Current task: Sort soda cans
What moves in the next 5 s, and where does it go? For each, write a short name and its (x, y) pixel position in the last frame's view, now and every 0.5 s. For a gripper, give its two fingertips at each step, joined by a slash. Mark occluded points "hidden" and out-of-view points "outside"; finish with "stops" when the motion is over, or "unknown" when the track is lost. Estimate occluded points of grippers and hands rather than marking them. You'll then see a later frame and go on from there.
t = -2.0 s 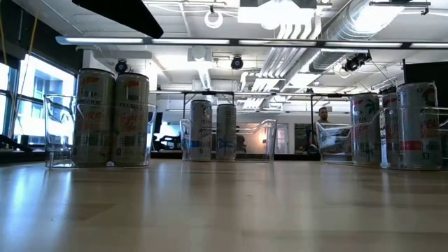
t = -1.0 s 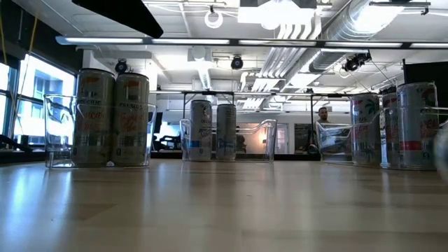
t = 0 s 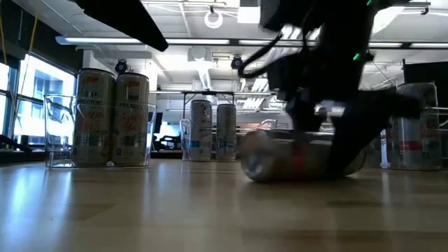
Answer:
white Celsius can with red stripe: (302, 155) (273, 118) (246, 94) (242, 89) (242, 87) (241, 86) (231, 90) (209, 87) (211, 43) (211, 44) (290, 60)
robot's left gripper: (166, 44)/(167, 48) (200, 41)/(201, 51) (235, 64)/(226, 87) (224, 88)/(217, 117) (229, 90)/(223, 115) (233, 86)/(230, 112) (222, 101)/(223, 118) (202, 100)/(207, 110) (207, 62)/(213, 67) (207, 62)/(212, 67) (208, 83)/(215, 85)
robot's right gripper: (334, 177)/(304, 162) (296, 146)/(286, 146) (251, 96)/(253, 107) (254, 98)/(256, 109) (255, 99)/(258, 110) (247, 99)/(252, 110) (240, 96)/(248, 106) (278, 45)/(281, 48) (256, 41)/(267, 68) (232, 12)/(241, 41) (292, 31)/(301, 38)

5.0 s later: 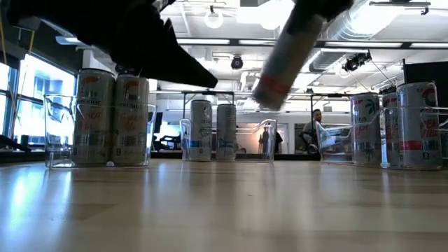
white Celsius can with red stripe: (290, 60) (321, 61) (339, 62) (358, 62) (374, 79) (389, 99) (404, 120) (406, 125) stops
white Celsius can with red stripe: (419, 126) (419, 126) (419, 126) (419, 126) (424, 126) (430, 126) (436, 126) stops
robot's left gripper: (208, 83)/(215, 85) (203, 93)/(208, 97) (201, 96)/(207, 100) (201, 96)/(207, 99) (201, 96)/(207, 99) (201, 96)/(207, 99) (201, 96)/(207, 100) (201, 96)/(208, 98) outside outside outside
robot's right gripper: (292, 31)/(301, 38) (319, 41)/(329, 42) (338, 17)/(351, 26) (356, 38)/(368, 45) (363, 59)/(376, 62) (390, 85)/(401, 84) (397, 102)/(407, 100) (371, 67)/(383, 68) (286, 16)/(292, 33) (222, 41)/(225, 64) (204, 75)/(210, 93)

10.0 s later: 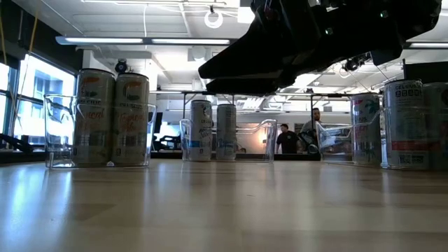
white and orange Celsius can: hidden hidden (36, 14) (152, 17) (112, 76) hidden hidden hidden hidden hidden hidden
robot's left gripper: outside outside outside (151, 14)/(157, 3) (115, 66)/(121, 63) (125, 94)/(131, 90) (124, 110)/(130, 107) (128, 116)/(136, 113) (126, 116)/(136, 108) (131, 95)/(140, 86) (120, 54)/(128, 50)
robot's right gripper: (201, 74)/(208, 90) (201, 75)/(208, 90) (201, 74)/(208, 90) (200, 73)/(208, 90) (200, 72)/(208, 91) (200, 72)/(208, 91) (200, 72)/(208, 91) (200, 72)/(208, 91) (200, 72)/(208, 91) (200, 72)/(208, 91) (217, 64)/(233, 72)

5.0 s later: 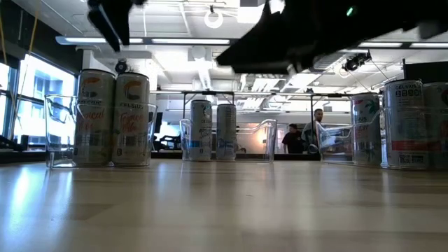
white Celsius can with green band: hidden hidden hidden hidden hidden hidden hidden hidden (324, 74) (289, 52) (231, 36)
robot's left gripper: (120, 54)/(128, 50) outside outside outside outside outside outside outside (92, 21)/(89, 14) (110, 32)/(90, 15) (214, 30)/outside
robot's right gripper: (217, 64)/(233, 72) outside/(309, 12) outside outside outside outside outside outside (315, 35)/(301, 64) outside/(319, 24) (259, 1)/(254, 17)

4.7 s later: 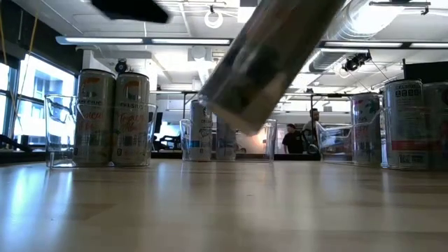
white Celsius can with green band: (274, 43) (202, 31) (153, 34) (113, 27) (104, 17) (113, 16) (117, 33) (117, 63) (105, 79) (106, 89) (107, 90)
robot's left gripper: (168, 18)/outside (218, 47)/(207, 14) (208, 56)/(205, 38) (152, 47)/(141, 20) (152, 9)/outside (158, 20)/outside (164, 31)/(154, 3) (152, 58)/(135, 33) (138, 71)/(116, 47) (156, 70)/(135, 38) (161, 52)/(139, 13)
robot's right gripper: outside/(305, 16) outside/(224, 9) outside/(221, 6) (262, 34)/(258, 31) outside outside outside (130, 4)/(150, 29) (116, 19)/(139, 44) (115, 23)/(138, 49) (120, 33)/(142, 56)

